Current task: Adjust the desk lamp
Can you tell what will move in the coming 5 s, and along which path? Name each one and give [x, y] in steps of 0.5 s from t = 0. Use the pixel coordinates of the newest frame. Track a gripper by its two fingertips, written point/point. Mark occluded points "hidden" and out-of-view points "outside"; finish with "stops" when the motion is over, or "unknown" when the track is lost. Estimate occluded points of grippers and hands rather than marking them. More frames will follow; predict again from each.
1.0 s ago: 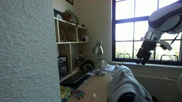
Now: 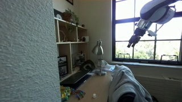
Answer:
gripper: [132, 47]/[128, 48] [127, 41]/[125, 41] [122, 40]/[120, 40] [115, 42]/[114, 42] [109, 43]/[108, 43] [104, 42]/[103, 43] [103, 42]/[102, 43] [102, 43]/[102, 43] [101, 42]/[100, 43] stops

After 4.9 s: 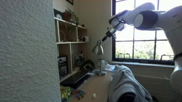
gripper: [100, 43]/[100, 43] [101, 43]/[100, 43] [101, 43]/[101, 43] [101, 43]/[101, 43] [102, 42]/[102, 43] [102, 42]/[102, 42] [102, 42]/[102, 42] [103, 42]/[103, 43] [105, 41]/[105, 44] [107, 39]/[106, 42] [112, 36]/[110, 38]

